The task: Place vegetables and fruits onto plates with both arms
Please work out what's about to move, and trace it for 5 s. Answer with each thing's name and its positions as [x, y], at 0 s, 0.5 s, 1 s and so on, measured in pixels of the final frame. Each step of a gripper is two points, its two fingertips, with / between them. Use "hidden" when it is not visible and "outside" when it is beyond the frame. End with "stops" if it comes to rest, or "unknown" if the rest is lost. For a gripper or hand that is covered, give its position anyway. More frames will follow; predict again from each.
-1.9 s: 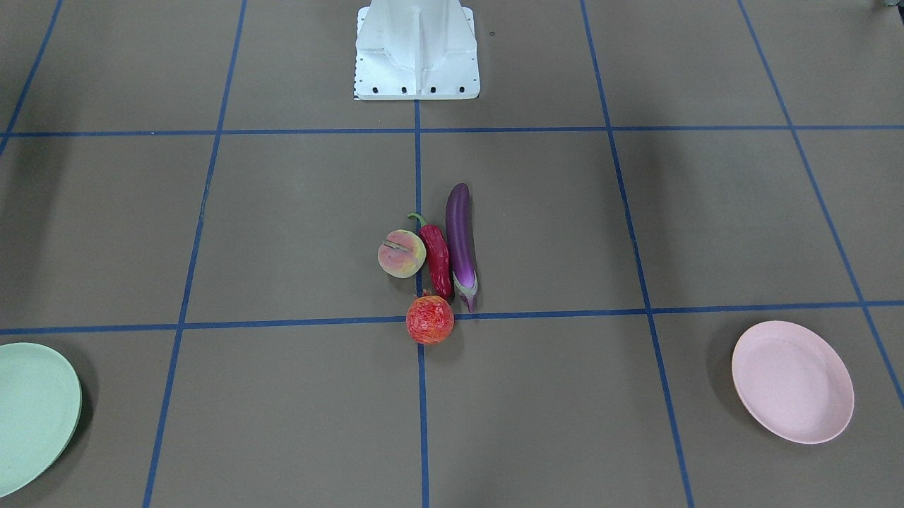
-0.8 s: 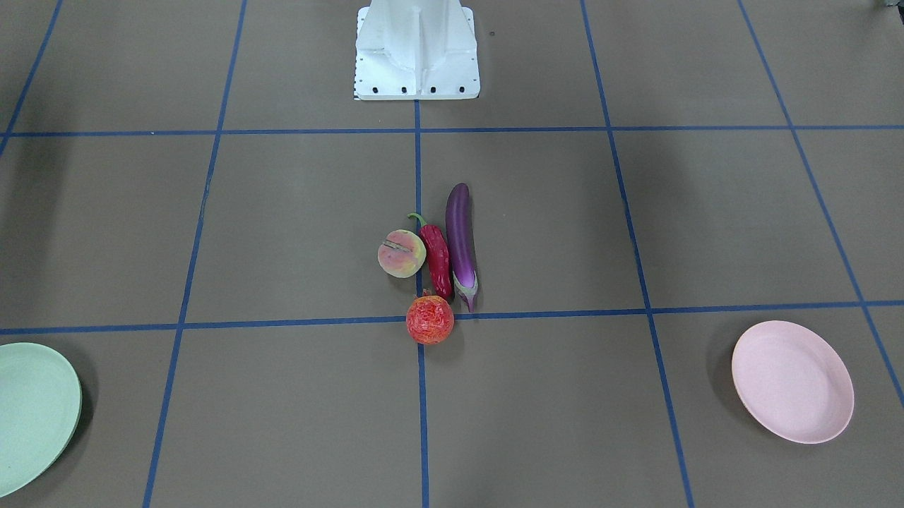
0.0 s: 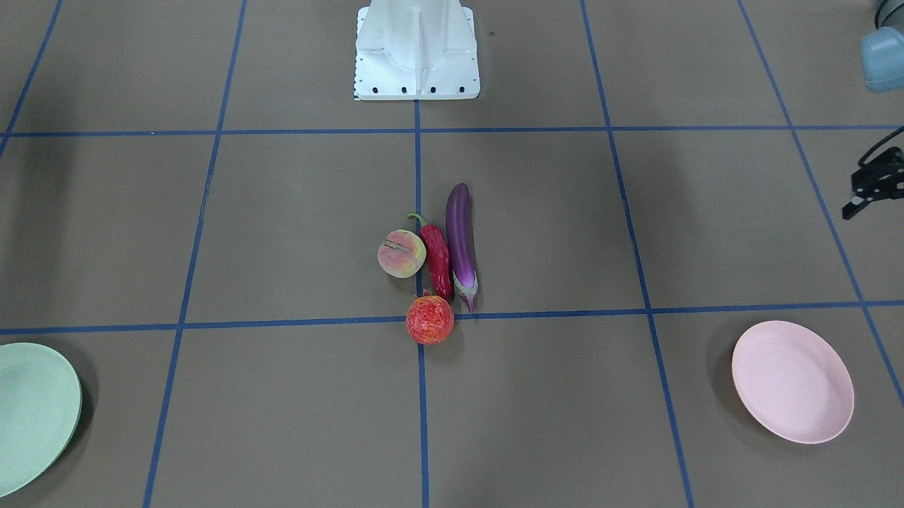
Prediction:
purple eggplant: [460, 244] [460, 244] [460, 244] [460, 244] [462, 246] [463, 249] [474, 249] [486, 247] [555, 259] [632, 273] [724, 295]
robot's left gripper: outside/[844, 218] [753, 257]/[697, 234] [606, 242]/[552, 230] [510, 223]/[459, 215] [481, 232]/[436, 226] [479, 240]/[440, 236] [466, 238]/[447, 236] [486, 230]/[465, 229] [542, 238]/[520, 237] [630, 255]/[607, 253] [724, 277]/[700, 275]
robot's right gripper: outside outside outside outside [4, 246]/outside [37, 247]/outside [72, 247]/[16, 265] [131, 238]/[77, 254] [261, 245]/[206, 253] [354, 286]/[298, 285] [406, 317]/[349, 315]

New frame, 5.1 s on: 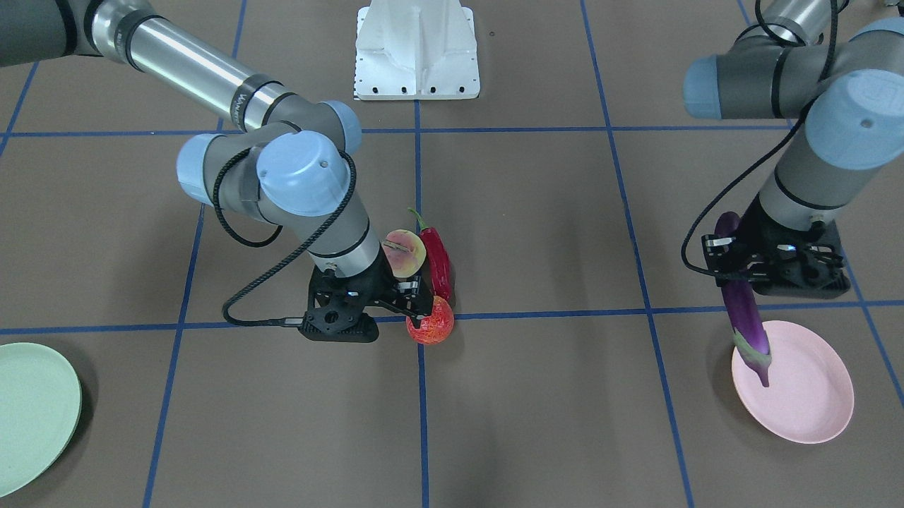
purple eggplant: [740, 299] [764, 310] [787, 320] [788, 320] [798, 332] [811, 352] [824, 385] [802, 392] [794, 396] [798, 398] [802, 399]
red pomegranate: [429, 319] [429, 319] [429, 319] [429, 319] [435, 326] [439, 335] [434, 348] [423, 360] [358, 382] [247, 412] [136, 442]
robot's left gripper: [738, 282]/[714, 281] [780, 301]/[756, 300] [787, 304]/[762, 304] [788, 304]/[763, 304] [796, 317]/[771, 317] [812, 341]/[788, 340] [835, 375]/[811, 374] [832, 385]/[794, 383] [852, 394]/[787, 390] [857, 398]/[789, 394] [812, 374]/[744, 373]
robot's right gripper: [416, 321]/[359, 320] [447, 320]/[392, 319] [454, 318]/[402, 319] [459, 317]/[407, 318] [458, 324]/[416, 325] [465, 334]/[419, 336] [462, 345]/[413, 347] [451, 356]/[400, 359] [427, 373]/[374, 376] [328, 406]/[269, 413] [171, 436]/[105, 451]

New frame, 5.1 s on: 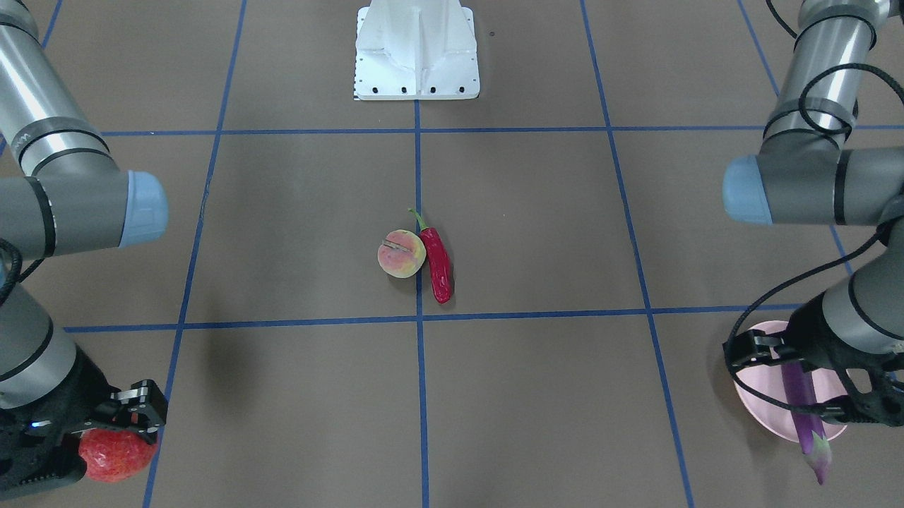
red pomegranate: [117, 447] [56, 461] [20, 448] [6, 425] [13, 417] [20, 409] stops
robot's left gripper: [797, 366]/[729, 365] [615, 307]/[554, 314] [530, 279]/[474, 287] [509, 273]/[456, 281] [484, 267]/[436, 275] [464, 274]/[434, 280] [454, 271]/[423, 277] [454, 273]/[423, 279] [454, 272]/[420, 279] [449, 269]/[417, 275] [437, 269]/[423, 272]
robot's right gripper: [153, 438]/[87, 453] [96, 453]/[31, 469] [46, 441]/outside [37, 410]/outside [55, 394]/outside [49, 389]/outside [33, 393]/outside stops

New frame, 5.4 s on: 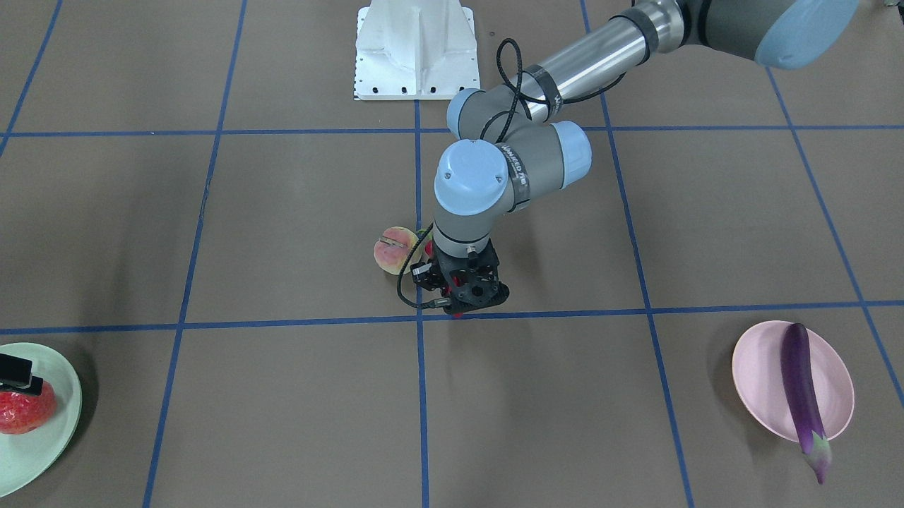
red chili pepper: [444, 274] [587, 329] [731, 385] [763, 401] [773, 399] [773, 392] stops
robot's left gripper: [457, 290]/[442, 292] [557, 344]/[541, 346] [745, 407]/[724, 408] [805, 439]/[784, 439] [778, 420]/[759, 418] [787, 410]/[767, 406] [837, 417]/[769, 404] [870, 407]/[793, 394] stops
robot's right gripper: [45, 389]/outside [138, 365]/[75, 370] [288, 335]/[229, 331] [381, 304]/[324, 296] [399, 292]/[345, 283] [404, 288]/[349, 278] [409, 281]/[354, 273] [424, 261]/[372, 255] [424, 247]/[373, 242] stops

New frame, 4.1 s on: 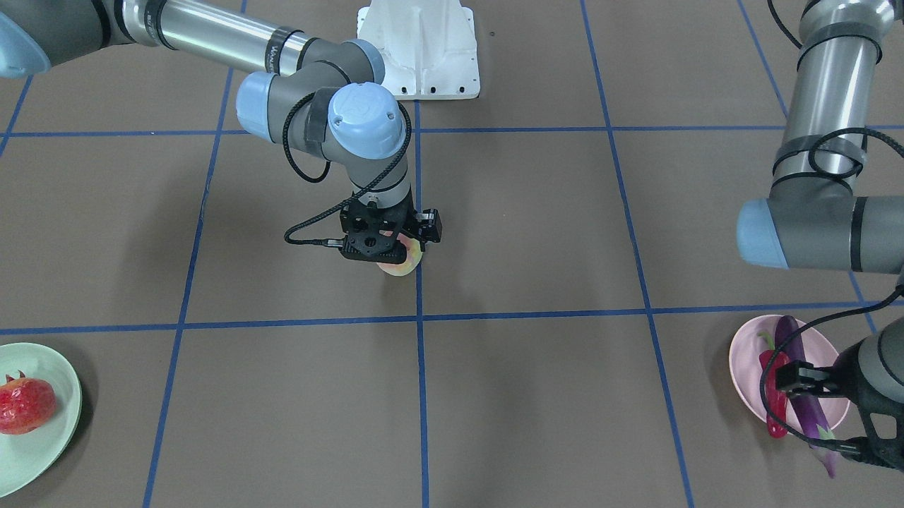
pink-yellow peach: [398, 251] [397, 251] [396, 251] [394, 251] [338, 272] [279, 294] [221, 317] hidden hidden hidden hidden
robot's left gripper: [868, 403]/[791, 391] [869, 404]/[793, 392] [870, 403]/[793, 392] [870, 403]/[793, 391] [869, 403]/[793, 392] [859, 398]/[782, 383] [873, 355]/[802, 339] outside/[857, 318] outside/[873, 315] stops
robot's right gripper: [424, 246]/[373, 241] [422, 245]/[372, 240] [420, 249]/[371, 245] [423, 250]/[374, 248] [421, 255]/[378, 253] [392, 272]/[344, 271] [272, 309]/[218, 313] [104, 365]/[39, 379] outside outside outside

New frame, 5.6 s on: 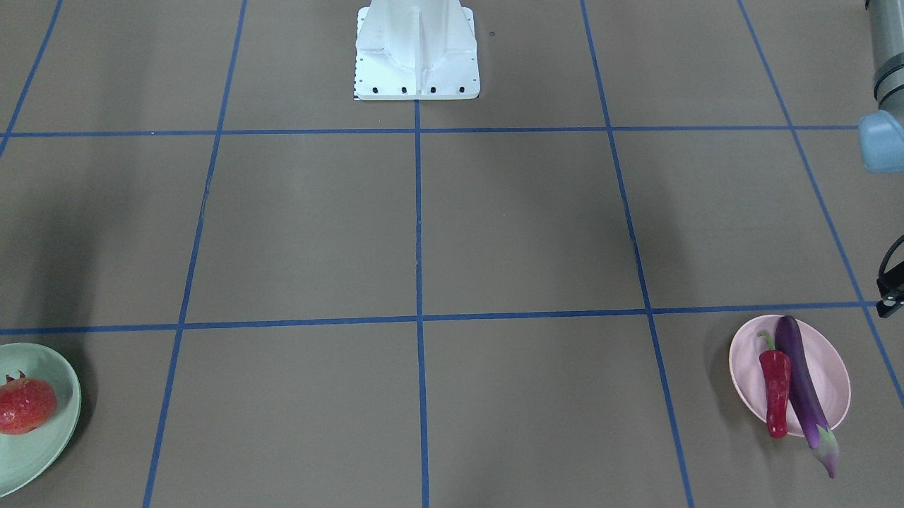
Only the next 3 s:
robot's left gripper: outside/[881, 313] outside outside outside outside outside outside

